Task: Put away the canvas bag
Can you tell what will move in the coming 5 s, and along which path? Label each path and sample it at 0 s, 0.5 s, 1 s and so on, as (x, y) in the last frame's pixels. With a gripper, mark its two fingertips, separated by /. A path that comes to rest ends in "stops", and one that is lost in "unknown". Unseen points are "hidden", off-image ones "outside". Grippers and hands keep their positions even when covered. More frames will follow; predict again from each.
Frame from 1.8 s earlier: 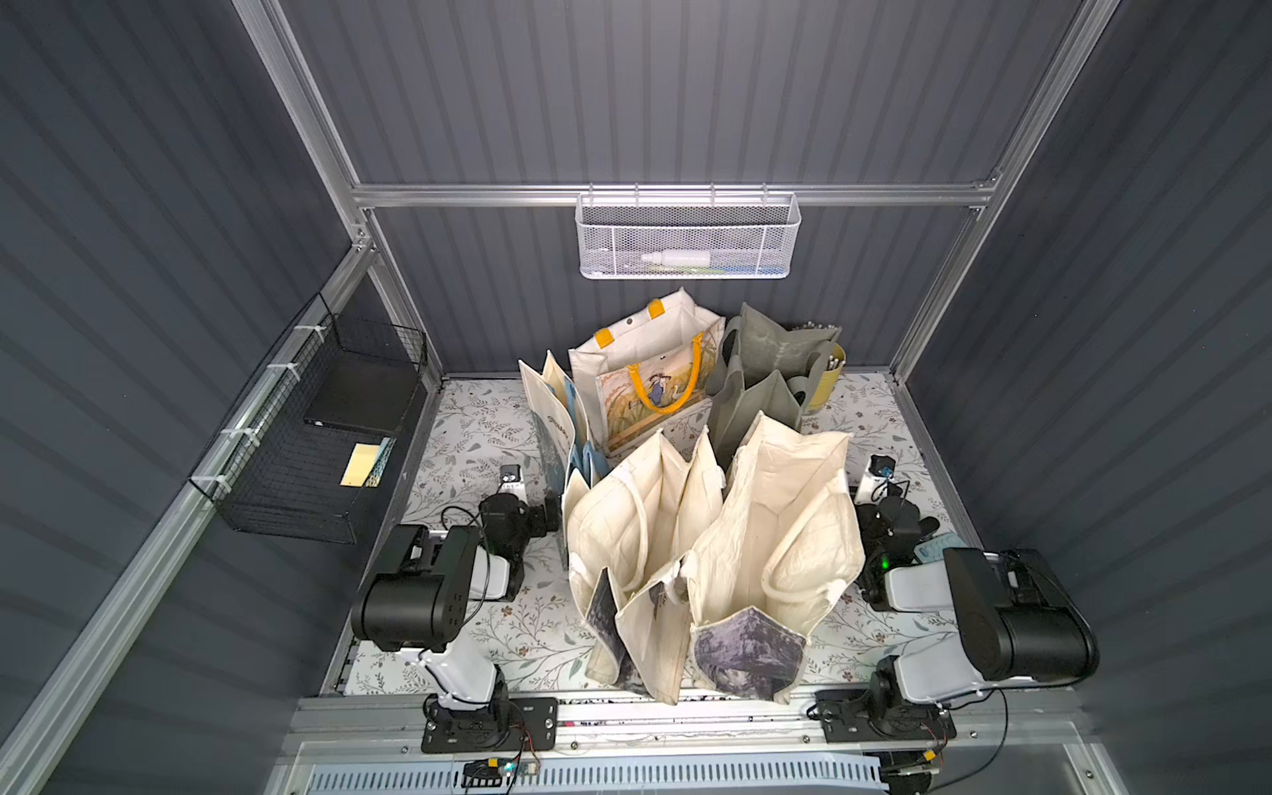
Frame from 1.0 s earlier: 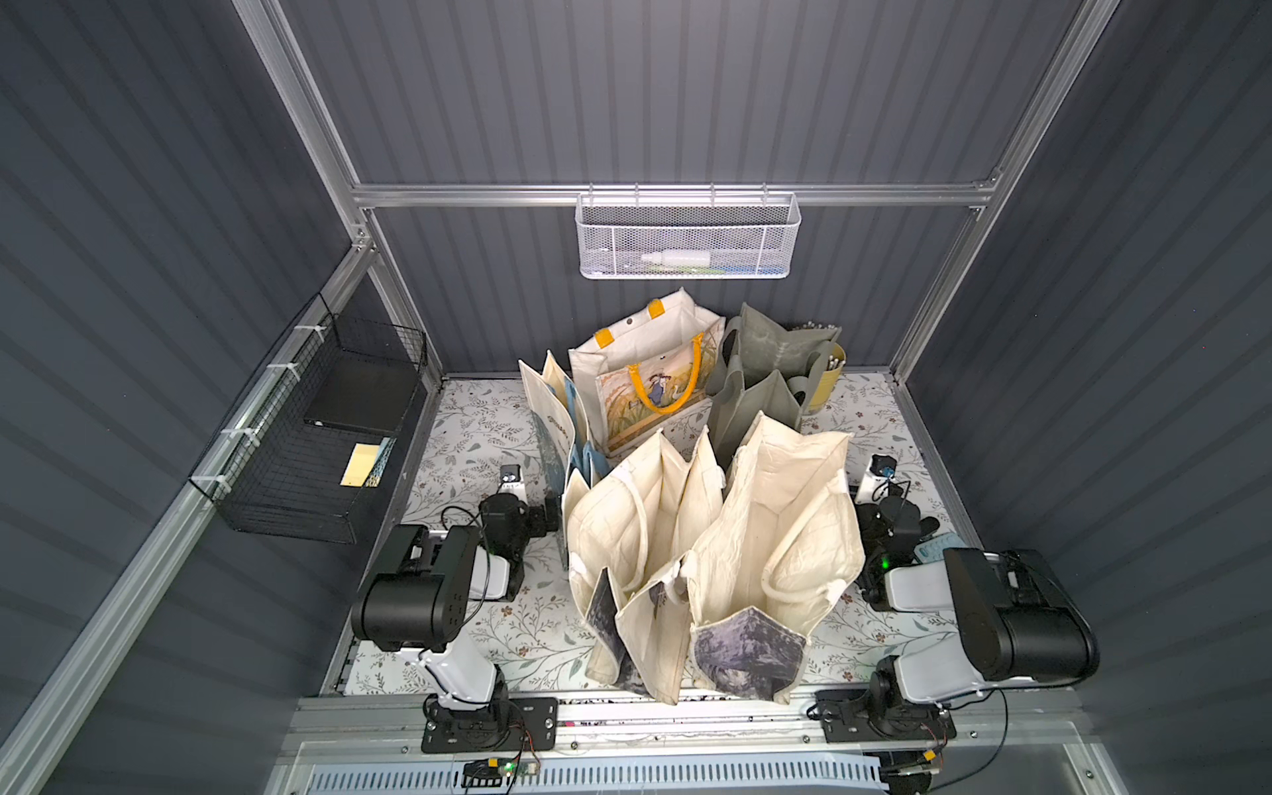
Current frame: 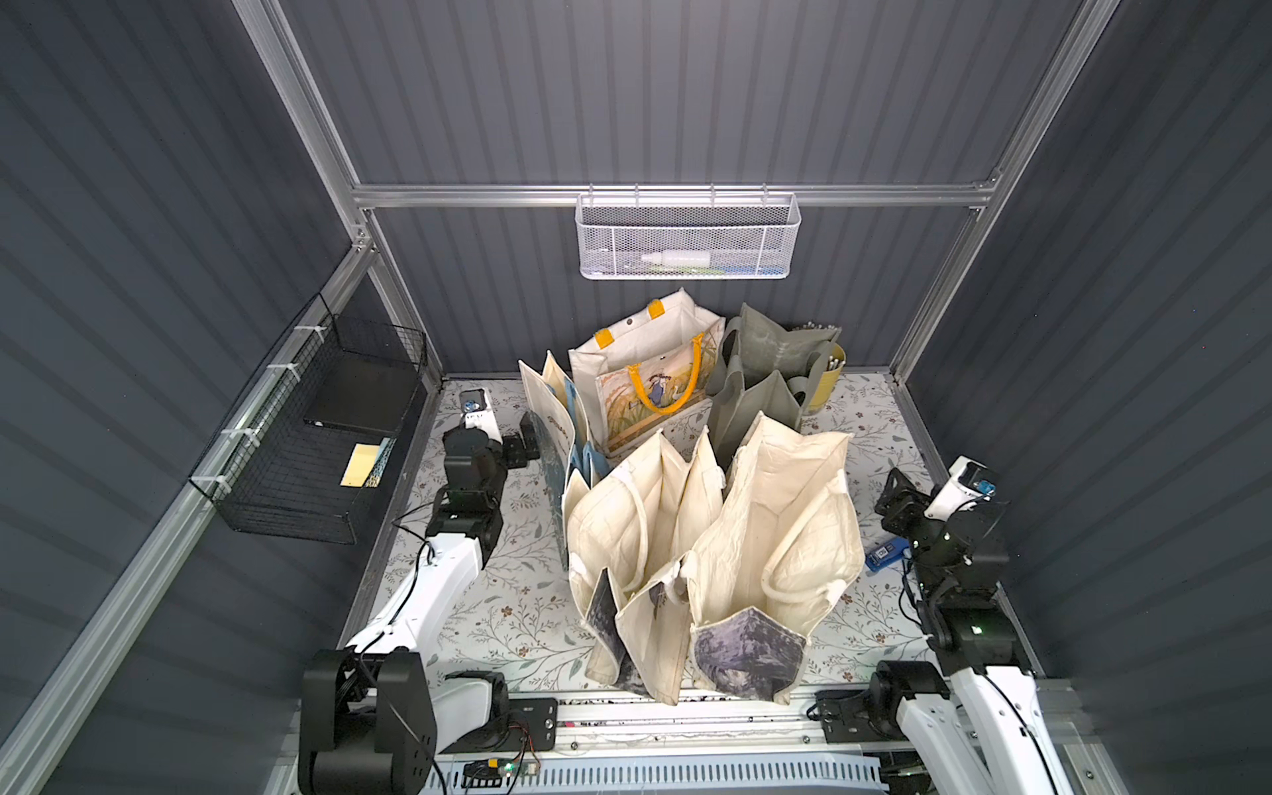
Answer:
cream canvas bag with purple-grey print: (771, 556) (771, 556) (771, 556) (771, 556) (772, 557) (773, 558) (780, 559) (813, 560) (885, 521) (920, 492) (908, 469)
robot's left gripper: (474, 421)/(528, 415) (482, 387)/(537, 383) (529, 356)/(583, 365) (573, 343)/(625, 359) (610, 346)/(660, 367) (633, 333)/(683, 359) (650, 331)/(697, 360) (672, 333)/(718, 365) (706, 343)/(750, 378) (725, 356)/(764, 395) (756, 383)/(789, 427)
robot's right gripper: (895, 470)/(935, 487) (902, 456)/(938, 474) (831, 438)/(858, 452) (815, 443)/(840, 451) (822, 453)/(828, 455) (829, 445)/(831, 446) (848, 440)/(850, 441) (886, 424)/(887, 425) (926, 397)/(927, 398) (962, 358)/(962, 360) (954, 348)/(954, 350)

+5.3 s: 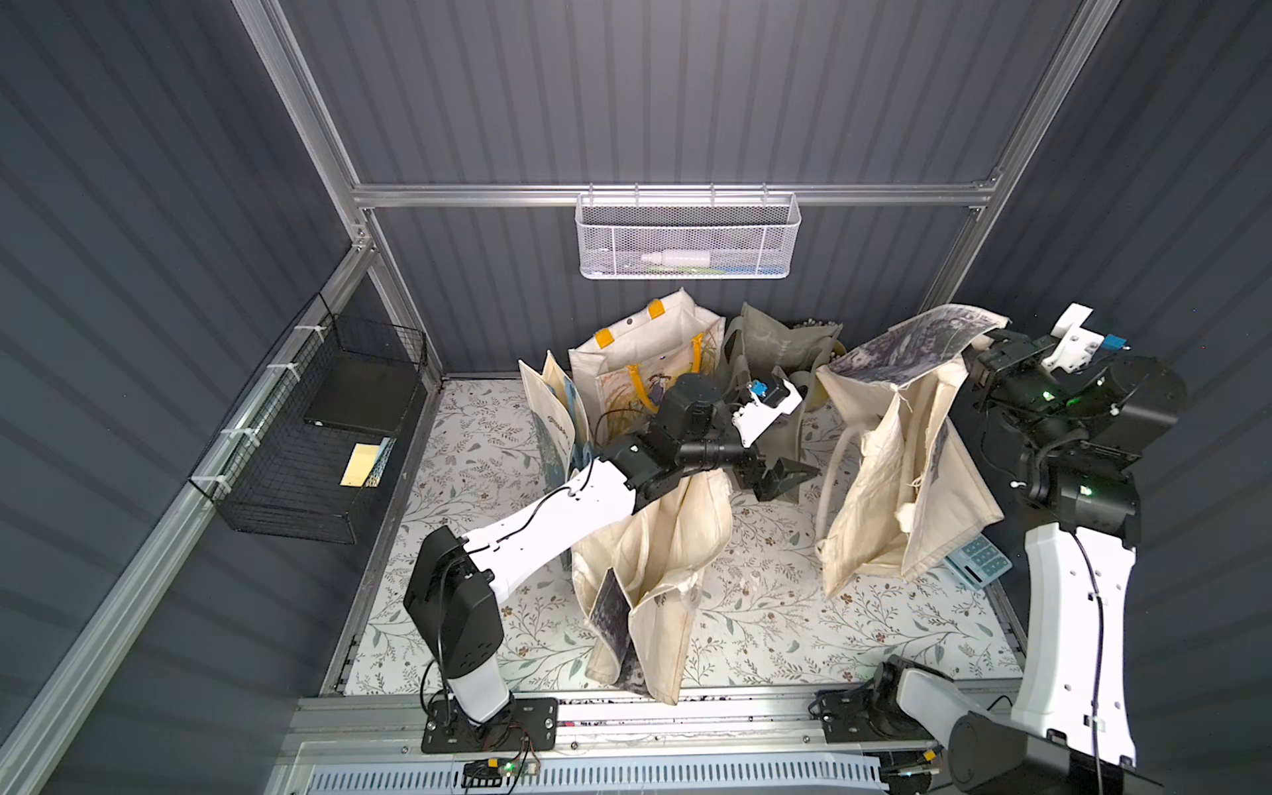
cream canvas bag with purple-grey print: (906, 445) (890, 428) (875, 414) (869, 429) (853, 448) (843, 457) (841, 461) (834, 474) stops
robot's left gripper: (790, 425)/(817, 473) (812, 448)/(835, 497) (816, 438)/(830, 457) (832, 443)/(834, 445) (851, 442)/(853, 444) (853, 439)/(865, 454) (849, 447)/(866, 470) (852, 435)/(871, 453) (854, 446)/(856, 447) (838, 442)/(839, 444) (819, 459)/(820, 461)
robot's right gripper: (957, 320)/(956, 321) (927, 286)/(927, 288) (920, 287)/(920, 288) (907, 306)/(907, 308) (882, 343)/(883, 345) (892, 345)/(893, 347) (889, 349)/(890, 351) (876, 355)/(877, 356) (878, 354)/(885, 364) (895, 341)/(947, 344) (898, 377)/(977, 355)

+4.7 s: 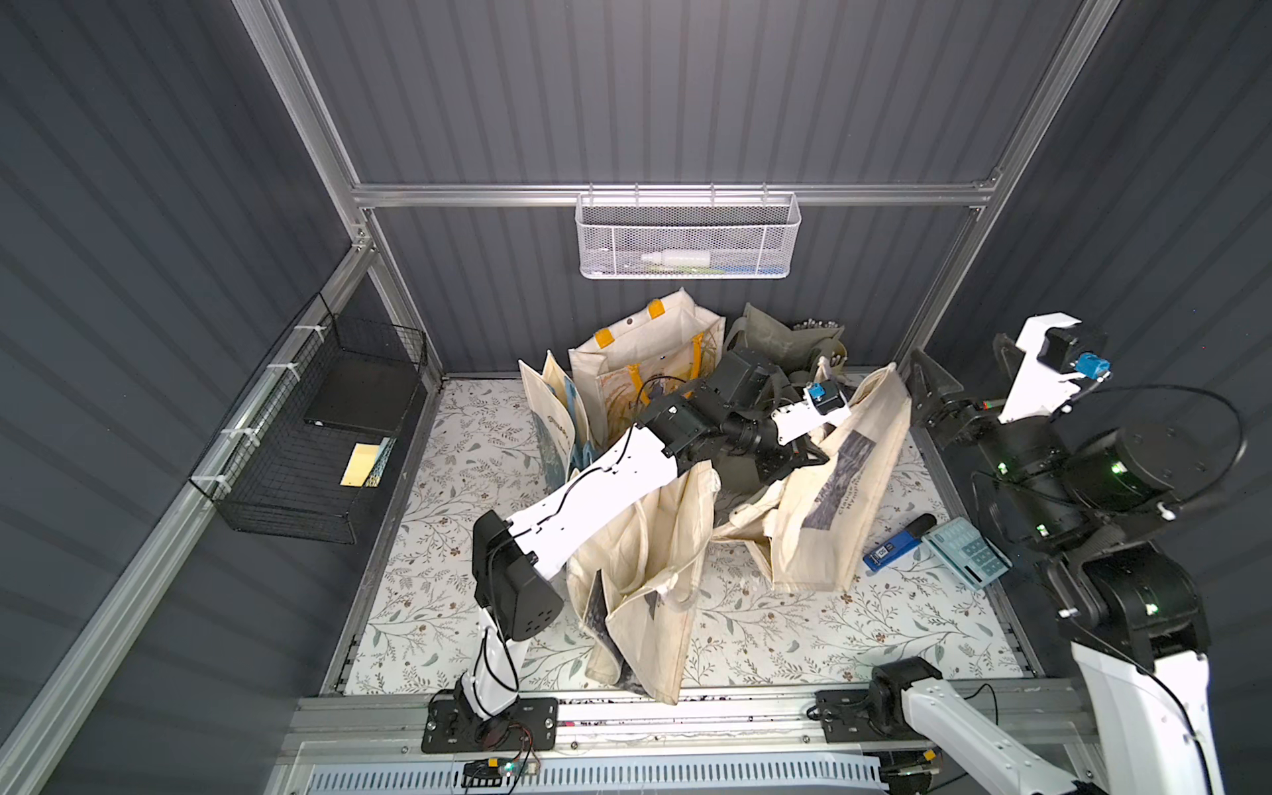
cream canvas bag with purple-grey print: (825, 487) (831, 469) (834, 457) (818, 475) (810, 498) (811, 503) (804, 507) (797, 508) (797, 506) (797, 518) (795, 541)
robot's left gripper: (824, 458)/(825, 460) (819, 458)/(820, 460) (842, 426)/(842, 429) (812, 453)/(812, 455) (804, 477)/(804, 480) (798, 477)/(797, 480) (774, 492)/(774, 494) (751, 513)/(750, 516) (742, 522)/(740, 524) (774, 492)/(772, 494) (774, 498)/(773, 501)
robot's right gripper: (913, 351)/(992, 338) (896, 400)/(973, 378) (896, 399)/(973, 369) (853, 414)/(913, 382) (849, 439)/(887, 425) (860, 456)/(914, 435) (864, 442)/(918, 411) (855, 458)/(899, 416) (849, 476)/(892, 428) (857, 466)/(904, 426) (839, 447)/(885, 413)

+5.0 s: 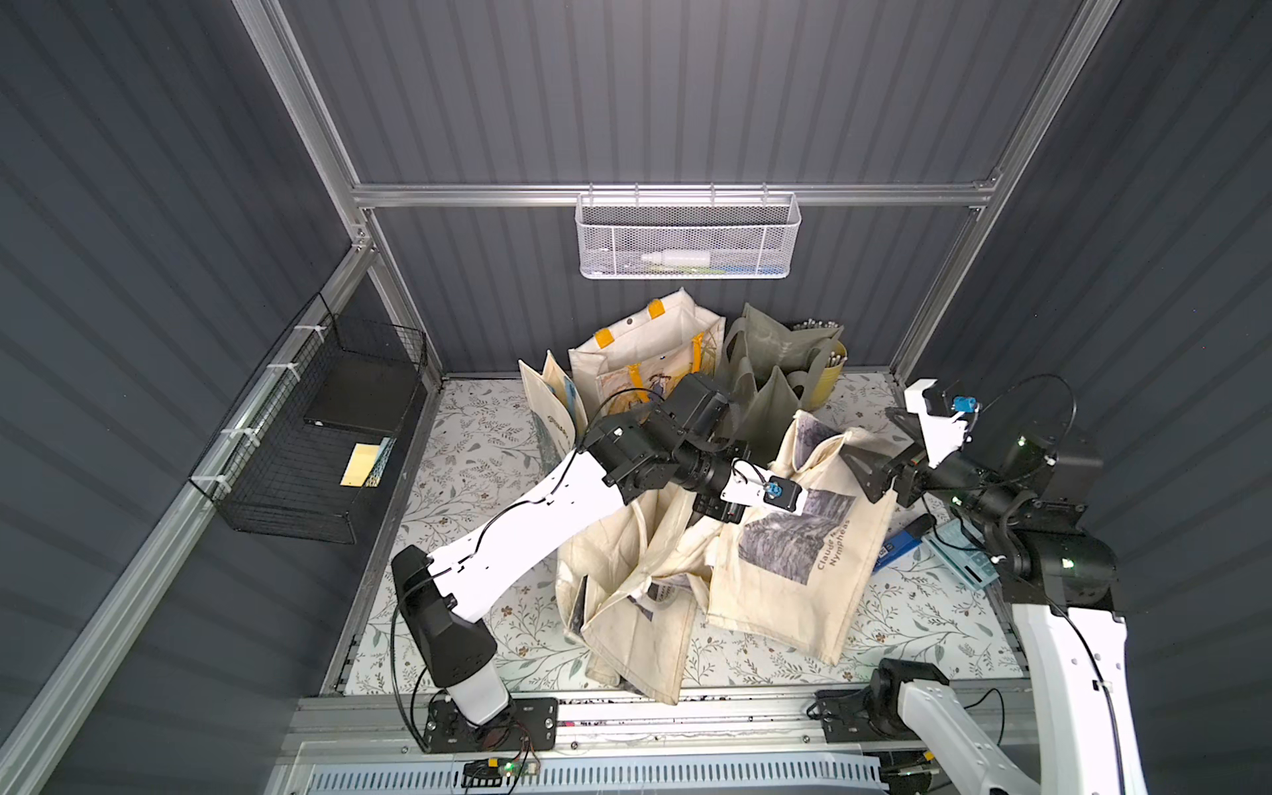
cream canvas bag with purple-grey print: (795, 541) (779, 553) (781, 555) (789, 560) (794, 571) (799, 582) (796, 593) (789, 604) (785, 608) (783, 610) (794, 604)
robot's left gripper: (774, 498)/(773, 501) (752, 513)/(751, 516) (739, 570)/(737, 572) (738, 561)/(736, 563) (754, 552)/(752, 553) (763, 574)/(761, 575) (771, 589)/(769, 589) (772, 595)/(769, 596) (770, 603)/(767, 604) (780, 598)/(777, 599) (800, 572)/(798, 574)
robot's right gripper: (839, 447)/(885, 413) (823, 490)/(854, 437) (803, 497)/(822, 444) (799, 517)/(815, 457) (789, 507)/(805, 446) (793, 536)/(800, 478) (786, 563)/(786, 502) (774, 562)/(771, 504) (766, 566)/(764, 550) (776, 548)/(776, 544) (777, 515)/(800, 467)

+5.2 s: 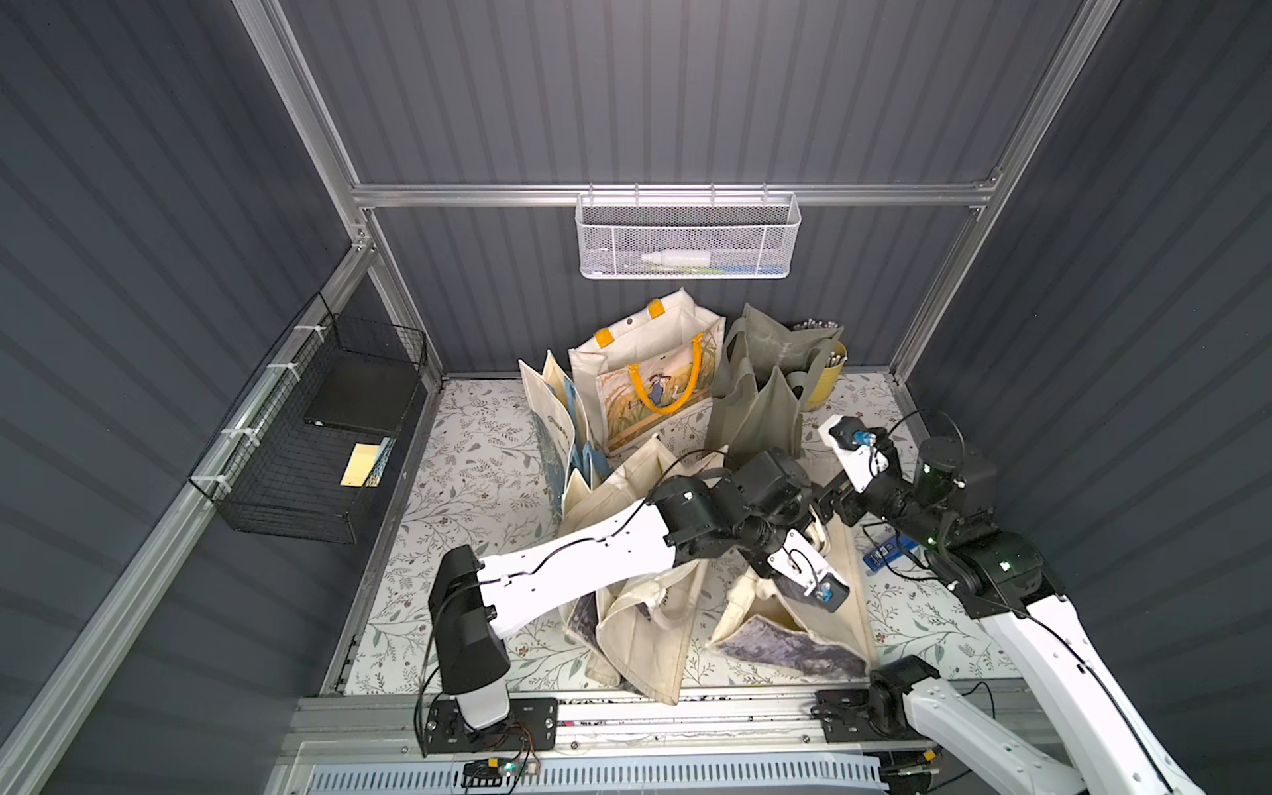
cream canvas bag with purple-grey print: (799, 600) (854, 556) (853, 504) (838, 452) (859, 437) (890, 433) (917, 417) (933, 368) (914, 369) (890, 347) (869, 330)
robot's left gripper: (815, 544)/(814, 546) (842, 474)/(842, 477) (807, 407)/(807, 410) (791, 382)/(792, 384) (804, 385)/(805, 387) (853, 389)/(855, 392) (897, 362)/(898, 364) (909, 305)/(911, 308) (893, 319)/(895, 322) (895, 307)/(897, 310) (876, 290)/(879, 293)
robot's right gripper: (791, 474)/(837, 433) (874, 423)/(949, 408) (901, 429)/(963, 425) (920, 476)/(967, 479) (893, 497)/(939, 493) (933, 482)/(986, 482) (990, 469)/(1052, 474) (1001, 465)/(1062, 470) (973, 451)/(1027, 452) (922, 430)/(977, 428) (926, 383)/(983, 384)

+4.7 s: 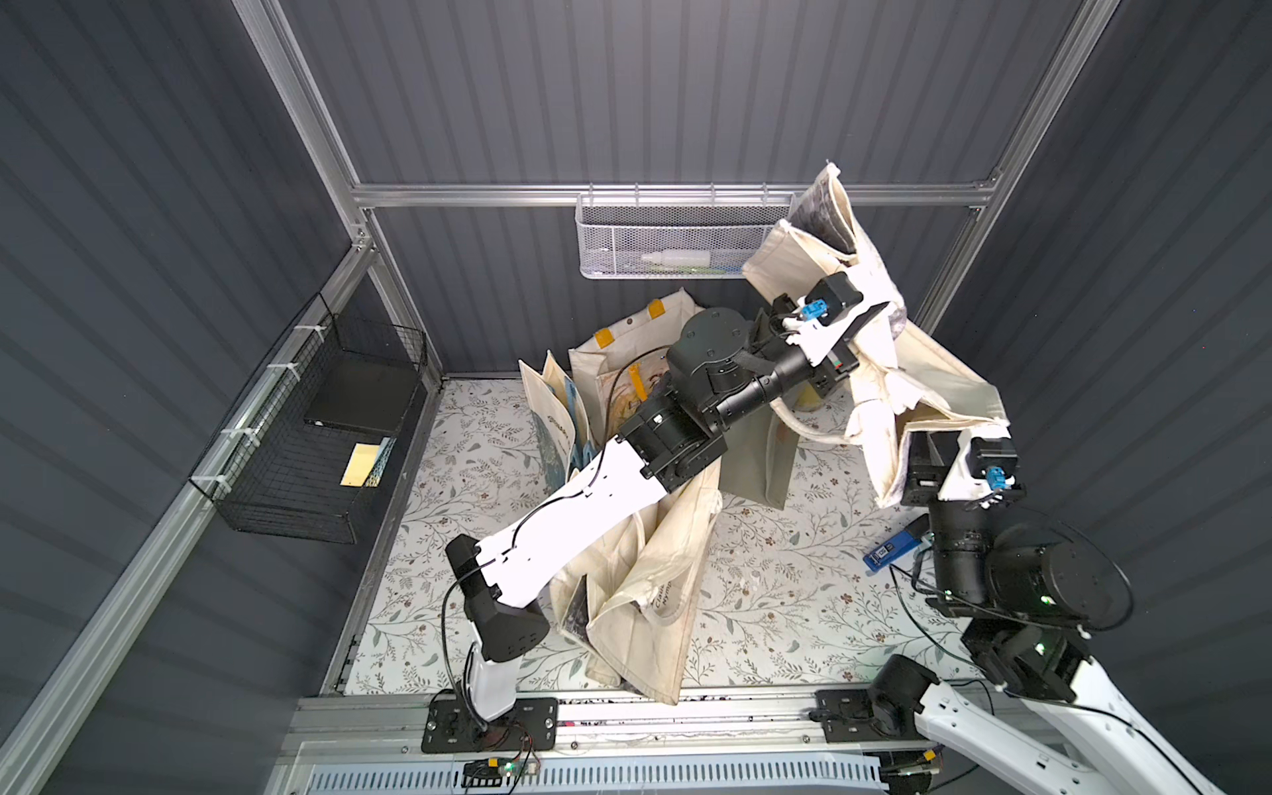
cream canvas bag with purple-grey print: (880, 338) (861, 324) (841, 310) (829, 305) (828, 324) (818, 348) (806, 365) (808, 375) (818, 381) (832, 384) (850, 395)
robot's left gripper: (886, 299)/(889, 302) (863, 274)/(865, 277) (858, 267)/(860, 270) (853, 265)/(855, 268) (846, 287)/(848, 290) (825, 313)/(827, 316) (810, 335)/(811, 339) (814, 357)/(815, 360) (812, 368)/(813, 371) (809, 322)/(811, 325) (823, 331)/(824, 333)
robot's right gripper: (920, 412)/(977, 413) (906, 373)/(972, 368) (913, 411)/(1004, 394) (873, 457)/(949, 428) (896, 419)/(984, 403) (897, 410)/(986, 387) (875, 418)/(956, 377) (879, 431)/(960, 389) (897, 431)/(984, 396) (906, 443)/(993, 403) (1165, 518)/(1269, 504)

